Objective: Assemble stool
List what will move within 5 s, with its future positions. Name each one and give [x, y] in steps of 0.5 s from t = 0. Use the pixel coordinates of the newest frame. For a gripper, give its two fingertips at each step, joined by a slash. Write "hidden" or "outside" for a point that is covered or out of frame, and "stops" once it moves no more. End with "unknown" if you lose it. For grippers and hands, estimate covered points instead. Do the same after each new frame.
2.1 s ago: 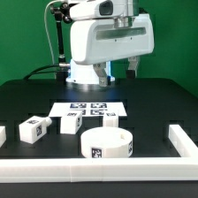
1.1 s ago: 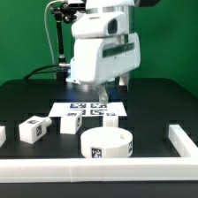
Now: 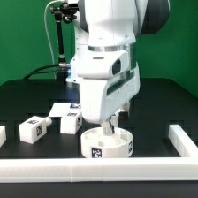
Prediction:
white round stool seat: [107, 143] [107, 143] [108, 142] [112, 142] [127, 145] [141, 148] [151, 151] [148, 150] stops
gripper: [110, 132]/[122, 120] [108, 143]/[121, 130] [109, 140]/[116, 133] [110, 140]/[116, 133] [118, 141]/[123, 134] [142, 148]/[146, 141] [152, 150]/[157, 142] [150, 153]/[158, 140] [146, 134]/[158, 122] [109, 113]/[128, 106] [105, 113]/[124, 107]

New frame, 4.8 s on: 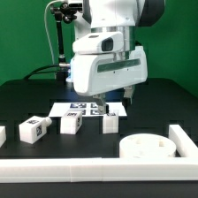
gripper: [105, 113]/[124, 107] [100, 113]/[125, 108] [97, 114]/[126, 111] [92, 117]/[122, 116] [93, 120]/[123, 118] [98, 118]/[127, 115] [97, 120]/[126, 117] [94, 121]/[122, 120] [92, 124]/[120, 123] [95, 126]/[124, 124] [103, 125]/[117, 125]

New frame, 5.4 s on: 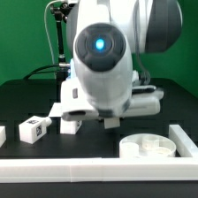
white stool leg: [112, 117] [131, 93] [133, 98] [135, 93] [134, 103] [133, 104] [144, 107] [149, 108] [156, 110] [162, 117] [163, 121]
gripper: [104, 121]/[118, 120] [123, 95]/[138, 94] [125, 101]/[140, 99] [126, 95]/[143, 93] [127, 103]/[143, 101] [122, 103]/[139, 102] [138, 104]/[157, 102] [137, 103]/[156, 101] [147, 104]/[167, 102] [155, 110]/[174, 108] [153, 115]/[172, 113]

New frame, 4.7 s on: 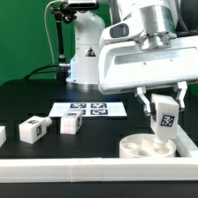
white round stool seat: [148, 150] [148, 150] [147, 150] [145, 148] [144, 149] [143, 149] [140, 148] [142, 147] [145, 146] [146, 146] [147, 147]
white stool leg: [164, 120] [163, 122] [166, 125] [166, 128] [164, 129] [163, 128] [160, 128] [161, 126] [163, 126] stops
gripper: [155, 114]/[174, 112] [153, 116]/[172, 113] [156, 119]/[175, 116] [156, 123]/[175, 120] [154, 123]/[173, 120] [154, 122]/[172, 120] [153, 122]/[172, 119] [152, 120]/[171, 118] [153, 120]/[172, 118] [154, 120]/[173, 118] [156, 121]/[174, 118]

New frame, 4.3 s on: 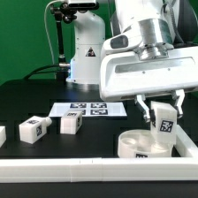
gripper: [154, 120]/[172, 118] [155, 121]/[173, 118] [156, 122]/[174, 119] [146, 124]/[183, 119] [147, 108]/[185, 104] [147, 107]/[186, 102] [147, 109]/[185, 103] [152, 108]/[188, 99] [155, 110]/[184, 102] [157, 111]/[176, 103] [170, 111]/[165, 106]

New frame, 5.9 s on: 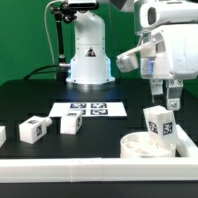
white round stool seat: [148, 148] [148, 148] [148, 148] [149, 148] [151, 149] [154, 149] [155, 150] stops
white stool leg: [161, 128] [161, 128] [161, 128] [161, 129] [163, 130] [166, 130] [168, 129] [171, 128] [173, 128] stops
gripper: [171, 109]/[159, 105] [169, 110]/[155, 106] [177, 121]/[154, 115] [170, 121]/[158, 118] [168, 121]/[158, 118] [167, 122]/[166, 118] [166, 124]/[173, 120] [165, 124]/[178, 120] [165, 124]/[184, 120] [165, 125]/[185, 123] [163, 124]/[183, 123]

